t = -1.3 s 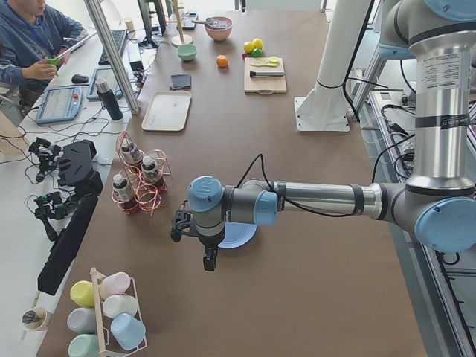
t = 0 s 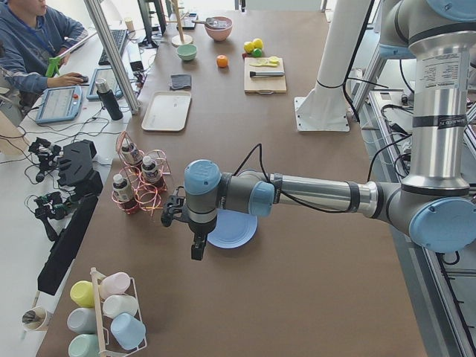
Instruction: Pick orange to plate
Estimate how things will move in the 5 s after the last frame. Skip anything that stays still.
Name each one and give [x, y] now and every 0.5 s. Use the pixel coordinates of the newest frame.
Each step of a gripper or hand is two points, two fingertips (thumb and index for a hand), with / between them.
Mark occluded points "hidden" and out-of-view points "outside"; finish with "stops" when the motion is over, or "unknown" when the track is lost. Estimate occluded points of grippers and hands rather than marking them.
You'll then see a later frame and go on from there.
blue plate: [228, 222] [228, 222] [228, 222] [228, 222] [228, 222] [228, 222] [227, 211] [224, 174] [222, 141] [224, 118] [228, 114]
left gripper: [196, 260]/[198, 256] [189, 251]/[191, 247] [181, 242]/[183, 239] [177, 236]/[179, 232] [192, 244]/[195, 241] [208, 253]/[210, 249] [218, 249]/[221, 244] [214, 211]/[217, 206] [214, 173]/[217, 169] [220, 140]/[223, 137] [225, 133]/[228, 130]
right gripper: [242, 12]/[243, 10] [240, 12]/[241, 10] [238, 11]/[239, 10] [236, 11]/[237, 10] [235, 13]/[236, 12] [234, 15]/[234, 14] stops
hand on the right: [59, 54]/[61, 64] [59, 54]/[61, 64] [59, 54]/[61, 64] [59, 54]/[61, 64] [59, 54]/[61, 64] [59, 54]/[61, 64] [68, 50]/[70, 60] [96, 40]/[101, 45] [116, 32]/[123, 34] stops

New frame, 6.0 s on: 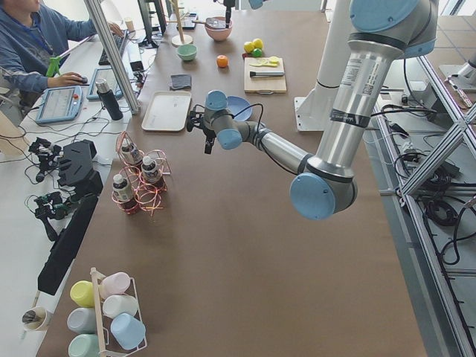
orange: [222, 61] [222, 61] [222, 61] [222, 61] [222, 61] [221, 61] [220, 62] [222, 70] [227, 86] [233, 103] [234, 107]
left gripper: [207, 154]/[209, 152] [182, 188]/[187, 188] [173, 207]/[180, 207] [177, 214]/[183, 215] [180, 222]/[187, 223] [182, 225]/[189, 226] [183, 226]/[190, 228] [184, 227]/[191, 229] [185, 229]/[192, 230] stops
right gripper: [227, 28]/[228, 27] [222, 40]/[223, 38] [220, 49]/[221, 47] [219, 56]/[221, 53] [218, 63]/[221, 60] [217, 65]/[220, 62] [217, 66]/[220, 62] [218, 74]/[222, 70] [223, 91]/[227, 86] [228, 108]/[232, 103] [228, 112]/[233, 107]
hand on the right: [116, 33]/[123, 36] [116, 33]/[123, 35] [104, 37]/[111, 40] [82, 44]/[88, 50] [61, 51]/[66, 60] [55, 53]/[59, 62] stops

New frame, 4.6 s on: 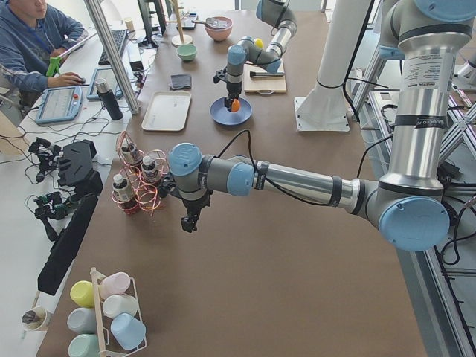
left gripper: [185, 230]/[193, 231] [186, 230]/[193, 232] [188, 233]/[195, 234] [191, 240]/[198, 242] [193, 247]/[201, 249] [194, 253]/[202, 255] [195, 259]/[203, 262] [197, 263]/[205, 266] [198, 266]/[206, 269] stops
right gripper: [228, 111]/[233, 106] [228, 113]/[233, 107] [225, 106]/[229, 100] [213, 78]/[215, 74] [207, 53]/[208, 50] [220, 34]/[221, 32] [233, 15]/[234, 13] [238, 10]/[239, 8] stops
hand on the left: [75, 75]/[83, 77] [75, 75]/[83, 77] [75, 75]/[83, 77] [75, 75]/[83, 77] [75, 74]/[83, 77] [75, 75]/[84, 77] [76, 75]/[85, 77] [76, 75]/[84, 77] [75, 75]/[84, 77] [70, 74]/[79, 77] [63, 72]/[72, 77]

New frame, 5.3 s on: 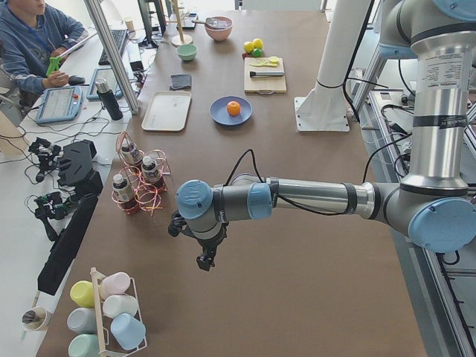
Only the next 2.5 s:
hand on the left: [59, 71]/[68, 77] [55, 66]/[63, 70] stops

